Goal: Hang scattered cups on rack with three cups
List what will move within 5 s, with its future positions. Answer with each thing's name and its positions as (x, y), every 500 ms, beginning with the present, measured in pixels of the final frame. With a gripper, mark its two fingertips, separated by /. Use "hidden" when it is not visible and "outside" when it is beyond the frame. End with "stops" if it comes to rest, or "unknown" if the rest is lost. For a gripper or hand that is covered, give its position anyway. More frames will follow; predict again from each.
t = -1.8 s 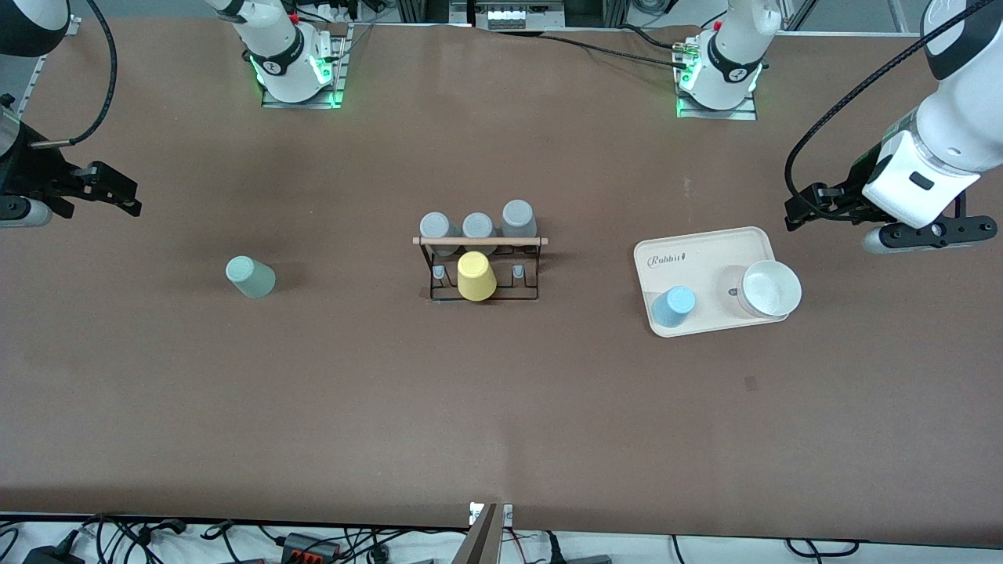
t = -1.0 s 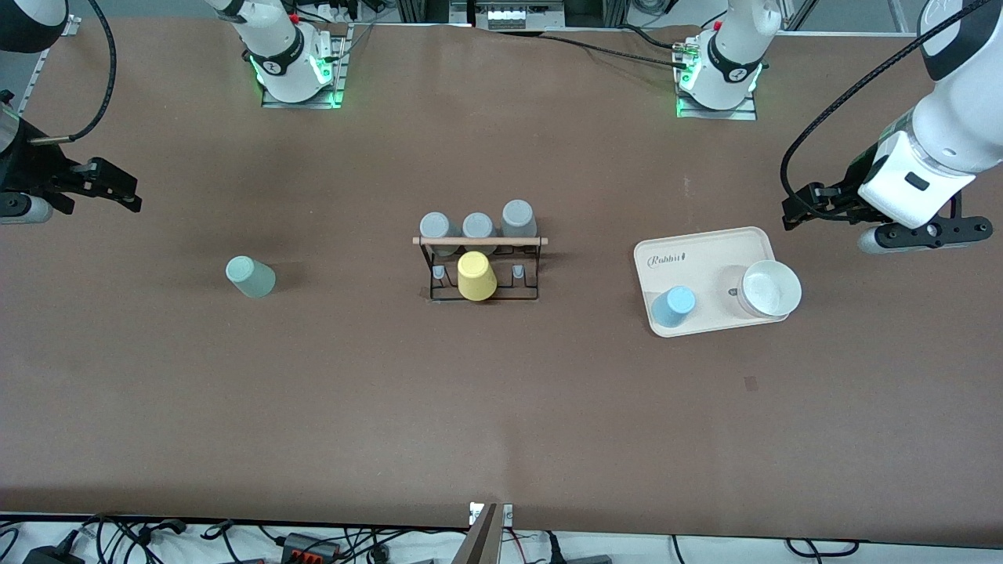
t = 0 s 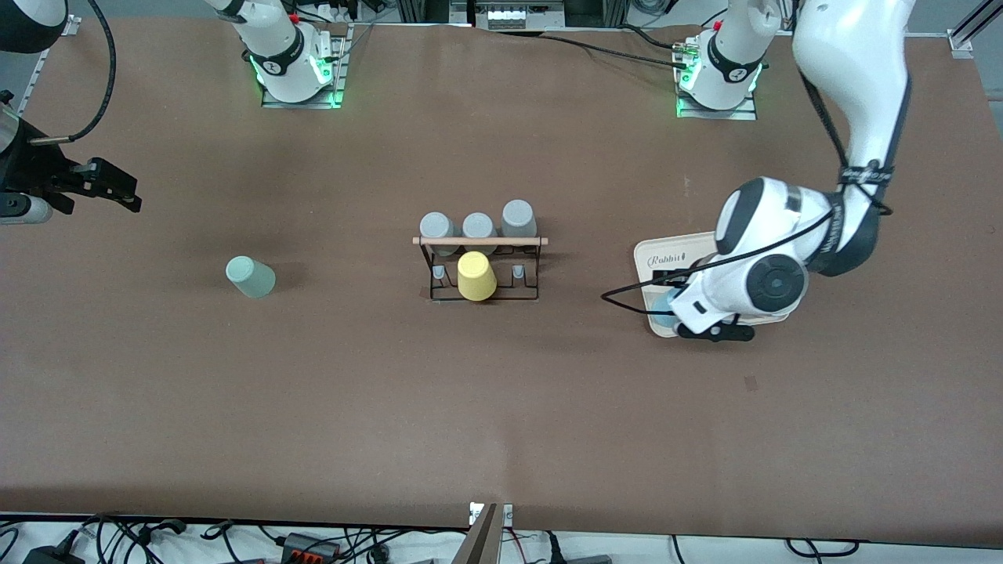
light blue cup: (674, 307) (674, 307) (674, 307) (674, 307) (662, 306) (612, 302) (553, 302) (511, 297) (519, 276) (520, 274) hidden
robot's left gripper: (662, 278)/(708, 280) (659, 292)/(703, 293) (656, 301)/(698, 301) (661, 299)/(691, 299) (662, 301)/(692, 303) (606, 284)/(637, 292) (546, 295)/(576, 289) (500, 298)/(529, 286) (513, 269)/(544, 259) stops

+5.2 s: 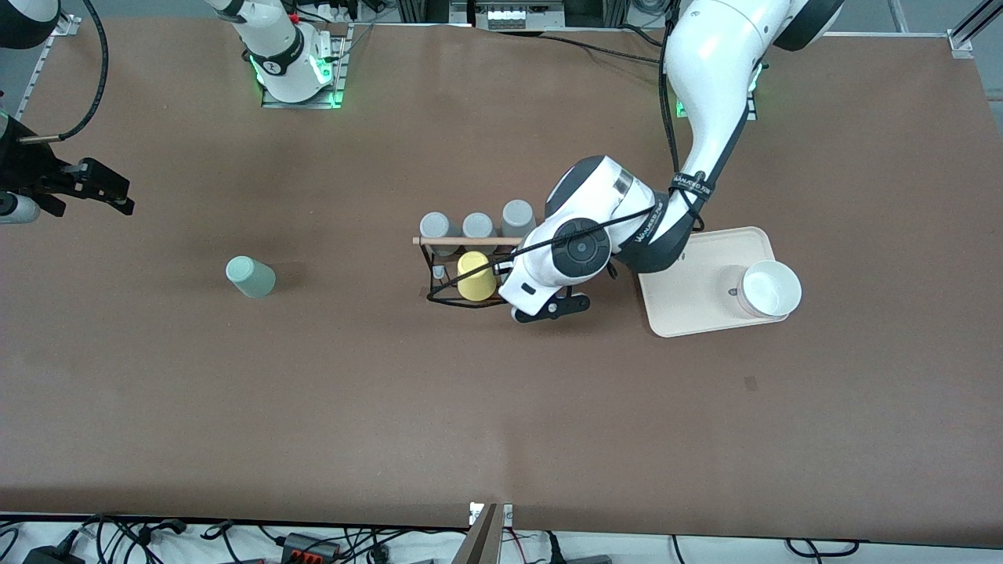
mint green cup: (251, 277) (251, 277) (251, 277) (251, 277) (251, 277) (251, 277) (251, 277) (251, 277) (251, 277) (252, 278) (276, 278)
robot's left gripper: (504, 266)/(535, 260) (522, 290)/(568, 280) (669, 294)/(719, 272) (763, 251)/(818, 231) (745, 212)/(801, 199) (778, 224)/(837, 212) (784, 223)/(843, 216) stops
robot's right gripper: (65, 210)/(128, 209) (65, 210)/(128, 209) (67, 211)/(130, 210) (98, 229)/(157, 227) (149, 254)/(201, 252) (185, 282)/(232, 279) (203, 286)/(247, 284) (219, 282)/(260, 280) (220, 276)/(261, 275) (226, 274)/(254, 273) (241, 274)/(276, 268)

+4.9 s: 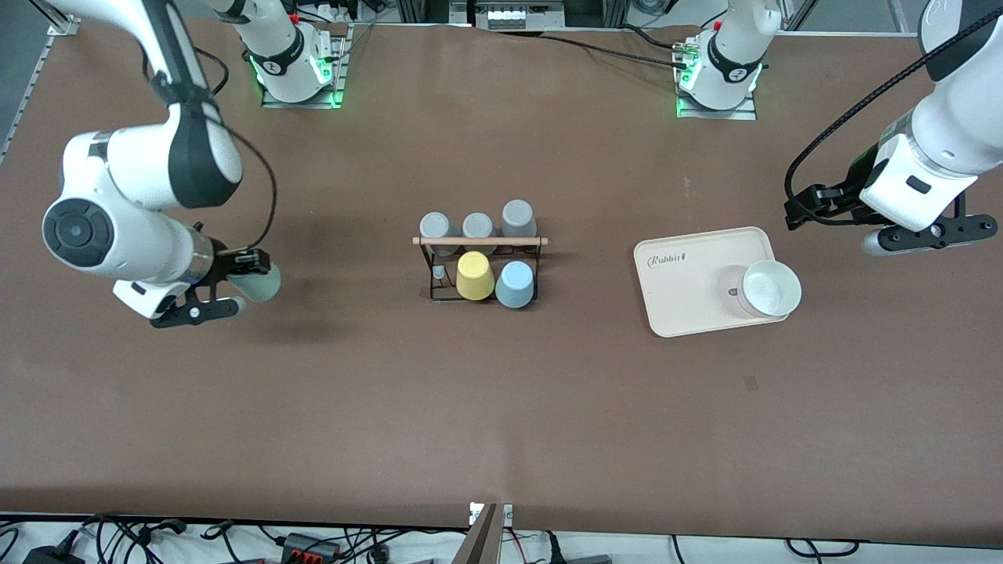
mint green cup: (255, 279) (363, 274) (421, 275) (433, 279) stops
robot's right gripper: (228, 274)/(262, 269) (334, 265)/(369, 261) (398, 263)/(432, 265) (409, 268)/(442, 271) (416, 267)/(448, 271) (416, 270)/(447, 274) (405, 271)/(451, 278) (352, 285)/(402, 296) (224, 309)/(277, 319) (80, 292)/(138, 294) (32, 269)/(98, 270)

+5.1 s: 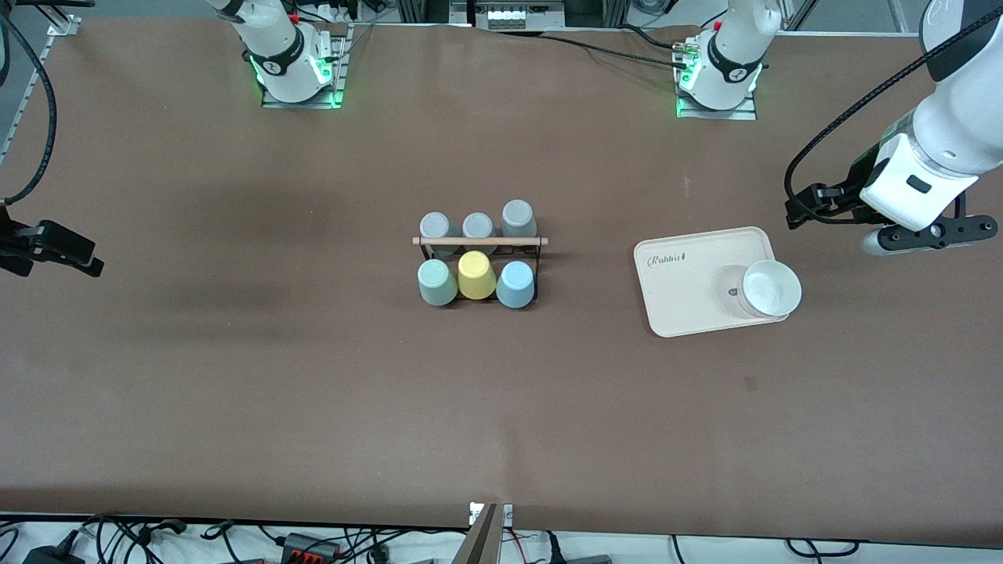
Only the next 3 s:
robot's right gripper: (32, 269)/(97, 270) (48, 257)/(111, 258) (73, 221)/(133, 221) (71, 214)/(132, 214) stops

